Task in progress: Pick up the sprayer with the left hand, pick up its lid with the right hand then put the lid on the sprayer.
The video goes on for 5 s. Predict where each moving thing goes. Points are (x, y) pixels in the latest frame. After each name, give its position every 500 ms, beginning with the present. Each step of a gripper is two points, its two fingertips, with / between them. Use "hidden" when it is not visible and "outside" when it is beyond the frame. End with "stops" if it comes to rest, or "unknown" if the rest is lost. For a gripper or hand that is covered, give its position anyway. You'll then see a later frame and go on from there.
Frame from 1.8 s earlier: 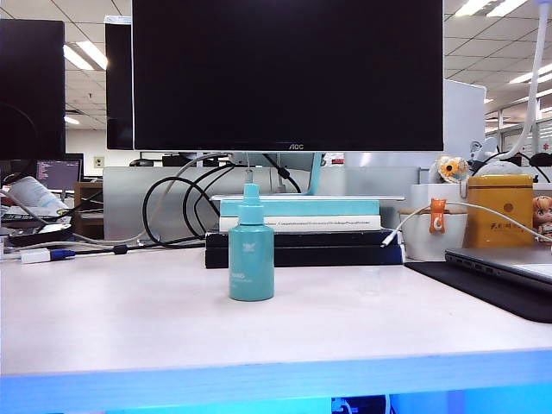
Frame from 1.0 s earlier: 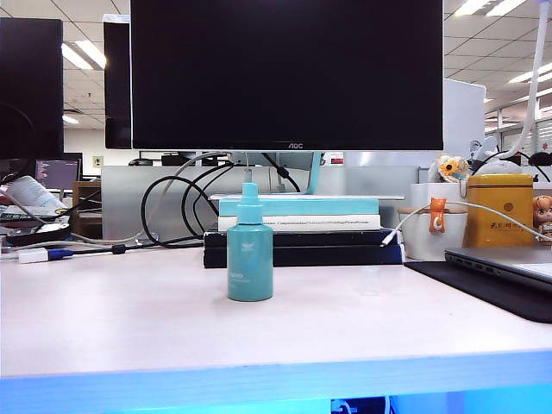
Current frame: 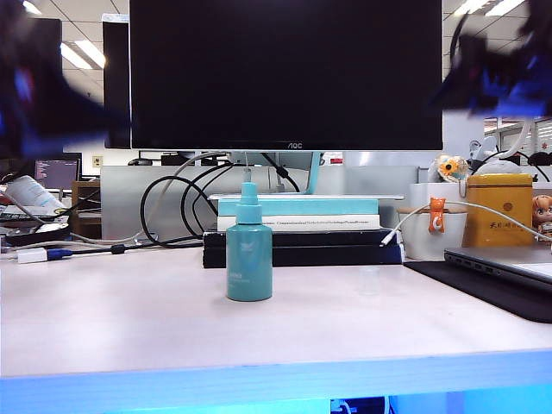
teal spray bottle: (250, 248) (250, 248) (250, 248) (250, 248) (251, 248) (252, 248) (254, 248) (255, 249) (260, 249) (277, 248) (294, 251)
clear plastic lid: (370, 281) (370, 281) (370, 281) (370, 281) (370, 281) (370, 281) (371, 273) (359, 210) (335, 137) (311, 157) (302, 174)
robot's left gripper: (116, 128)/(140, 116) (206, 196)/(220, 195) (215, 220)/(228, 221) (232, 225)/(243, 225) (236, 244)/(247, 245) (256, 252)/(270, 255) (265, 262)/(275, 265) (264, 261)/(274, 264) (276, 261)/(284, 264) (290, 259)/(297, 263) (312, 266)/(318, 269)
robot's right gripper: (427, 105)/(473, 112) (374, 225)/(418, 235) (355, 241)/(397, 250) (340, 257)/(381, 263) (345, 284)/(381, 287) (346, 286)/(375, 288) (356, 288)/(367, 289) (346, 234)/(357, 237) (304, 122)/(312, 134) (283, 145)/(293, 156) (278, 166)/(288, 174)

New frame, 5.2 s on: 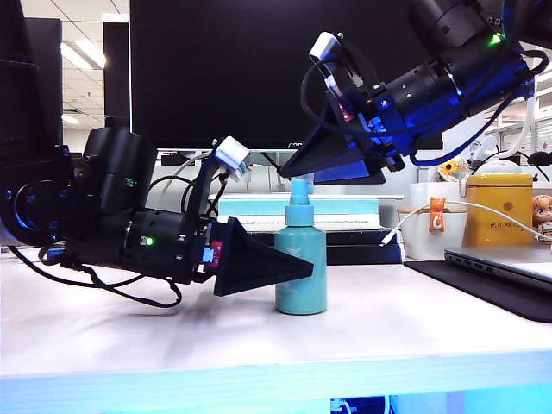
clear plastic lid: (303, 179) (298, 183) (298, 189) stops
robot's left gripper: (313, 267)/(319, 270) (313, 266)/(319, 270) (313, 266)/(319, 270) (312, 267)/(319, 270) (304, 260)/(322, 260) (246, 232)/(262, 235) (147, 140)/(183, 145) outside/(27, 92) outside outside outside
robot's right gripper: (280, 172)/(290, 180) (273, 175)/(284, 183) (268, 190)/(293, 206) (267, 187)/(309, 208) (281, 153)/(324, 177) (373, 90)/(417, 114) (426, 59)/(480, 79) (501, 73)/(534, 84) outside outside outside

